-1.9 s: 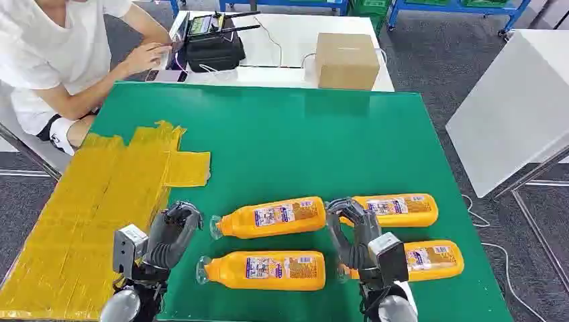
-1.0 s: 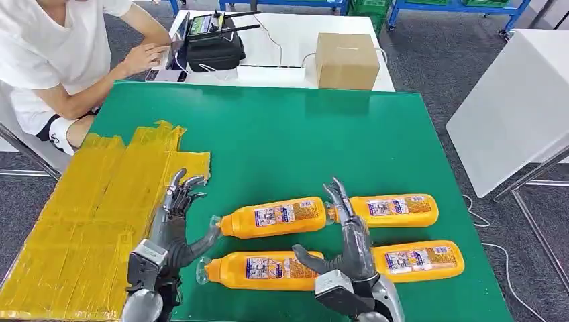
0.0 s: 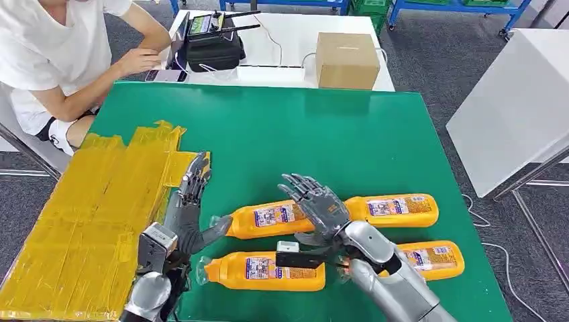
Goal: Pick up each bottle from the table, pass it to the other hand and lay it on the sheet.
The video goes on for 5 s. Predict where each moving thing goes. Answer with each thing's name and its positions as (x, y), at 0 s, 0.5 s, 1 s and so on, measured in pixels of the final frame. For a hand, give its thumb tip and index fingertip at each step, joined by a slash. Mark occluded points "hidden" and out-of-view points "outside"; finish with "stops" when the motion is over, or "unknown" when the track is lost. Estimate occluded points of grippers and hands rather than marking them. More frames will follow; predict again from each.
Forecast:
orange detergent bottle: (270, 218) (270, 218) (270, 218) (268, 216) (266, 214) (266, 197) (280, 170) (301, 156) (263, 177) (237, 193) (230, 196)
left robot hand: (230, 218)/(206, 156) (233, 217)/(209, 155) (236, 215)/(213, 152) (240, 212)/(216, 148) (241, 212)/(218, 148) (239, 214)/(215, 150) (236, 217)/(211, 153) (237, 216)/(211, 154) (237, 207)/(211, 150) (236, 202)/(222, 138) (237, 203)/(226, 138)
right robot hand: (296, 236)/(279, 186) (297, 237)/(285, 188) (298, 236)/(287, 192) (297, 233)/(284, 194) (296, 231)/(282, 193) (291, 223)/(286, 181) (295, 206)/(307, 162) (304, 196)/(328, 155) (276, 218)/(290, 170) (253, 231)/(263, 181) (246, 233)/(254, 183)
human hand on the left: (149, 51)/(161, 55) (134, 40)/(142, 47) (154, 54)/(164, 62) (169, 67)/(179, 75) stops

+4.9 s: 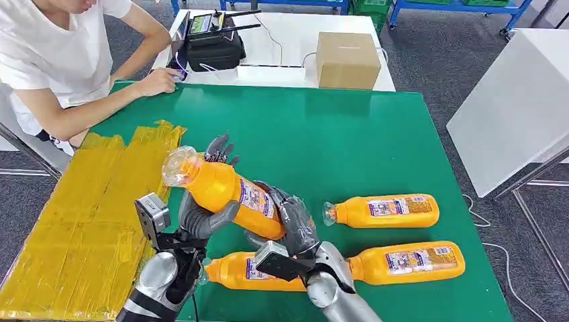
orange detergent bottle: (230, 196) (229, 196) (220, 191) (188, 174) (162, 180) (146, 191) stops
left robot hand: (237, 203)/(226, 136) (237, 204)/(228, 147) (243, 197)/(227, 151) (220, 189)/(211, 141) (195, 195)/(195, 154) (179, 204)/(183, 168) (178, 205)/(178, 166) (186, 204)/(178, 158) (199, 204)/(182, 149) (212, 204)/(187, 140) (221, 204)/(189, 134)
right robot hand: (246, 233)/(254, 182) (245, 235)/(253, 184) (251, 234)/(270, 174) (300, 225)/(330, 162) (331, 222)/(367, 163) (345, 221)/(384, 166) (344, 221)/(383, 167) (335, 229)/(369, 173) (314, 248)/(335, 187) (293, 268)/(302, 201) (277, 282)/(276, 215)
human hand on the left: (170, 70)/(181, 75) (170, 70)/(183, 75) (168, 69)/(182, 75) (153, 64)/(164, 73) (121, 58)/(132, 70) outside outside outside outside outside (99, 62)/(109, 59)
human hand on the right: outside outside outside outside outside (104, 83)/(109, 93) (104, 84)/(109, 93) (105, 80)/(108, 90) (103, 70)/(104, 83) (102, 60)/(100, 75) (99, 47)/(94, 64)

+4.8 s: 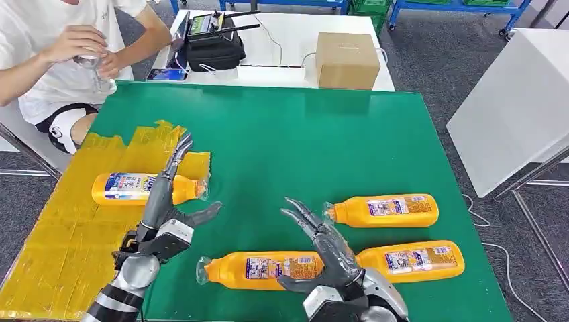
orange detergent bottle: (148, 189) (149, 190) (149, 191) (149, 192) (163, 77) (180, 67) stops
orange detergent bottle: (264, 270) (265, 269) (266, 267) (268, 265) (269, 267) (269, 266) (269, 266) (268, 265) (268, 259) (270, 247) (270, 246)
clear water bottle: (96, 68) (91, 55) (87, 41) (82, 27) (78, 30) stops
left robot hand: (220, 205)/(189, 135) (221, 202)/(189, 132) (222, 200)/(189, 129) (222, 197)/(188, 125) (222, 204)/(188, 131) (220, 203)/(185, 131) (217, 206)/(180, 137) (214, 204)/(177, 136) (214, 202)/(178, 133) stops
right robot hand: (280, 279)/(282, 210) (273, 286)/(267, 223) (266, 292)/(252, 237) (259, 299)/(237, 250) (261, 302)/(242, 252) (266, 305)/(249, 254) (277, 299)/(262, 246) (284, 290)/(271, 239) (285, 281)/(273, 232) (285, 270)/(273, 229) (285, 269)/(273, 228)
human hand on the left: (92, 46)/(107, 39) (109, 86)/(113, 89) (126, 125)/(119, 139) (142, 165)/(125, 189) (148, 86)/(176, 107) (172, 79)/(199, 93) (156, 71)/(171, 85) (157, 76)/(169, 87) (160, 79)/(169, 88) stops
human hand on the right: (100, 54)/(97, 71) (96, 37)/(90, 52) (92, 20)/(82, 33) (87, 3)/(75, 14) (83, 2)/(70, 15) (82, 2)/(69, 12) (86, 2)/(76, 13) (86, 2)/(75, 14) (86, 3)/(76, 16) stops

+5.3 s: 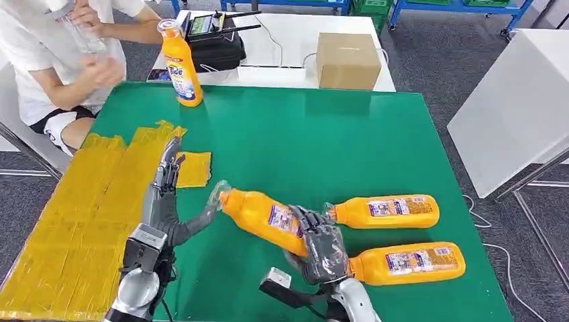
orange detergent bottle: (271, 222) (307, 202) (320, 193) (297, 200) (257, 212) (231, 219) (227, 220) (226, 221) (228, 221) (197, 182) (180, 181)
clear water bottle: (77, 28) (91, 56) (101, 68) hidden hidden hidden hidden hidden hidden hidden hidden
left robot hand: (215, 207)/(178, 138) (220, 210)/(185, 144) (230, 229)/(222, 164) (235, 238)/(243, 174) (235, 235)/(243, 170) (232, 233)/(241, 167) (228, 232)/(240, 174) (228, 232)/(240, 199) (232, 229)/(240, 196) (221, 197)/(204, 163) (204, 200)/(198, 164)
right robot hand: (286, 254)/(290, 207) (307, 234)/(330, 191) (314, 225)/(344, 183) (295, 232)/(319, 187) (265, 244)/(279, 196) (244, 252)/(250, 203) (240, 253)/(241, 203) (238, 253)/(240, 204) (241, 255)/(246, 201) (268, 243)/(303, 177) (288, 231)/(332, 173)
human hand on the left: (96, 59)/(117, 64) (78, 52)/(98, 63) (85, 48)/(99, 61) outside outside outside outside outside (92, 64)/(101, 72) (164, 59)/(175, 68) (164, 62)/(176, 71)
human hand on the right: (82, 3)/(70, 15) (96, 35)/(86, 50) (109, 52)/(100, 69) (105, 61)/(99, 79) (91, 72)/(86, 88) (82, 78)/(79, 93) (84, 80)/(81, 95) (88, 84)/(87, 99) (92, 86)/(91, 101) outside outside

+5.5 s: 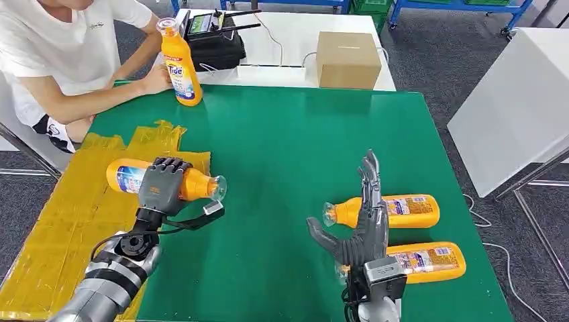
orange detergent bottle: (181, 67) (181, 67) (181, 71) (181, 70) (180, 69) (180, 68) (188, 78) (184, 75) stops
orange detergent bottle: (164, 180) (168, 191) (164, 192) (174, 187) (185, 183) (196, 178) (200, 193) (194, 202) (193, 203) (179, 155) (173, 90)
left robot hand: (187, 203)/(191, 165) (188, 212)/(197, 171) (190, 208)/(189, 163) (196, 221)/(190, 176) (201, 233)/(191, 190) (206, 245)/(191, 204) (216, 248)/(192, 211) (211, 208)/(167, 157) (210, 204)/(160, 143) (214, 213)/(171, 145) (217, 222)/(185, 153)
right robot hand: (309, 220)/(361, 168) (309, 215)/(361, 163) (306, 215)/(358, 162) (309, 219)/(362, 165) (311, 223)/(366, 168) (314, 227)/(370, 171) (320, 226)/(383, 168) (309, 229)/(353, 170) (310, 232)/(346, 173) (315, 234)/(346, 176) (331, 238)/(347, 183)
human hand on the left: (165, 65)/(176, 73) (166, 68)/(177, 76) (166, 73)/(177, 80) (166, 71)/(177, 79) (166, 69)/(176, 77) (165, 68)/(176, 76) (175, 78)/(184, 87) (55, 29)/(61, 25) (109, 112)/(105, 129) (162, 128)/(169, 148) (169, 111)/(194, 127)

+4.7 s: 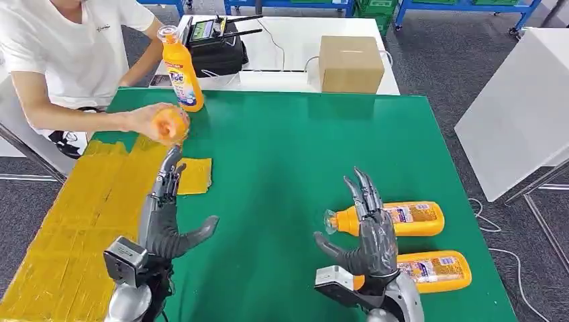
orange detergent bottle: (169, 124) (170, 89) (162, 88) (153, 91) (151, 93) (160, 95) (170, 96) stops
orange detergent bottle: (387, 220) (387, 220) (387, 220) (387, 220) (386, 219) (385, 218) (384, 217) (382, 212) (383, 195) (395, 151) (427, 149)
left robot hand: (216, 218)/(178, 147) (216, 222)/(184, 154) (215, 222)/(183, 155) (215, 222)/(184, 155) (217, 221)/(187, 154) (221, 219)/(192, 153) (224, 217)/(197, 152) (227, 215)/(200, 151) (230, 214)/(202, 152) (231, 218)/(204, 157) (239, 223)/(214, 158)
right robot hand: (317, 234)/(346, 178) (346, 242)/(357, 187) (381, 247)/(384, 192) (402, 245)/(407, 192) (409, 242)/(414, 191) (404, 238)/(405, 189) (399, 235)/(395, 187) (395, 230)/(389, 188) (390, 216)/(392, 180) (383, 177)/(413, 143) (391, 173)/(445, 162)
human hand on the left: (169, 107)/(188, 120) (158, 95)/(178, 109) (117, 64)/(129, 72) (108, 64)/(120, 73) (150, 79)/(163, 90) (150, 75)/(163, 85) (151, 70)/(163, 80) (152, 73)/(163, 82) (153, 78)/(164, 87) stops

